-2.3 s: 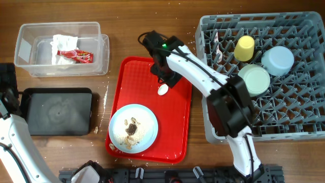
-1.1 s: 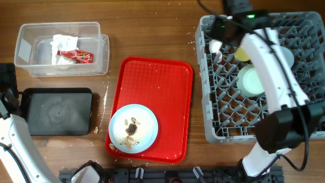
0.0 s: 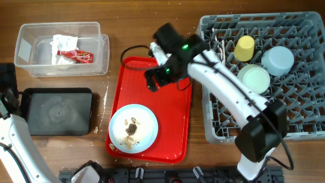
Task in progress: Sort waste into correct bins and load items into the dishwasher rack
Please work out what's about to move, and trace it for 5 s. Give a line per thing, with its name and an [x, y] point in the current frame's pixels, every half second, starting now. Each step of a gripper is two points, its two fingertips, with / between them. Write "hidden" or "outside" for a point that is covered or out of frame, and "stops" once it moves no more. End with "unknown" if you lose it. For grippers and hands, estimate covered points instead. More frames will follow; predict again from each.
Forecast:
light blue plate: [134, 129] [134, 129] [134, 129] [134, 129] [132, 127] [130, 125] [124, 110] [100, 92] [77, 85] [67, 84] [61, 83]
rice and food scraps: [131, 132] [131, 132] [131, 132] [131, 132] [129, 131] [127, 128] [120, 114] [93, 100] [71, 96] [67, 103] [66, 110]
robot's left gripper: [5, 99]/[2, 69] [5, 99]/[2, 69] [65, 84]/[68, 58] [141, 100]/[156, 92] [145, 110]/[152, 105] [148, 109]/[148, 109] [147, 94]/[147, 94] [115, 73]/[115, 73] [86, 61]/[86, 61] [64, 63]/[64, 63] [49, 63]/[49, 63]
robot's right gripper: [149, 86]/[171, 77] [219, 28]/[246, 37] [240, 26]/[266, 38] stops

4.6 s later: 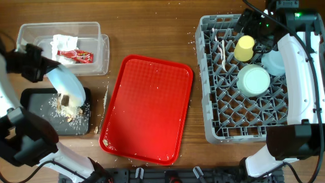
light blue plate: [66, 84] [59, 82] [59, 82] [91, 85] [132, 92] [137, 98] [141, 96] [144, 94] [172, 72] [218, 37] [218, 47]
robot's left gripper: [60, 64]/[60, 64] [45, 64]/[45, 64] [42, 66]/[42, 66] [97, 65]/[97, 65] [149, 84]/[149, 84] [138, 83]/[157, 76] [37, 95]/[49, 66] [30, 99]/[39, 70] stops
robot's right gripper: [240, 26]/[266, 38] [240, 26]/[266, 38] [240, 26]/[266, 38] [240, 26]/[266, 38] [227, 23]/[250, 37] [194, 32]/[217, 40] [148, 70]/[165, 68] [157, 94]/[159, 94] [201, 58]/[201, 58] [246, 38]/[246, 38] [218, 47]/[244, 50]

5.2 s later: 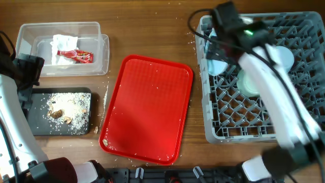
robot's left gripper: [30, 99]/[39, 70] [30, 99]/[39, 70] [30, 99]/[39, 70] [30, 99]/[39, 70] [30, 99]/[39, 70] [30, 99]/[39, 70] [30, 99]/[39, 70] [32, 105]/[43, 76] [70, 87]/[98, 84] [82, 94]/[107, 92] [83, 96]/[107, 94]
robot's right gripper: [217, 52]/[247, 57] [213, 88]/[245, 98] [204, 70]/[235, 75] [209, 76]/[235, 72] [219, 92]/[244, 86] [229, 93]/[255, 92] [233, 93]/[260, 92] stops

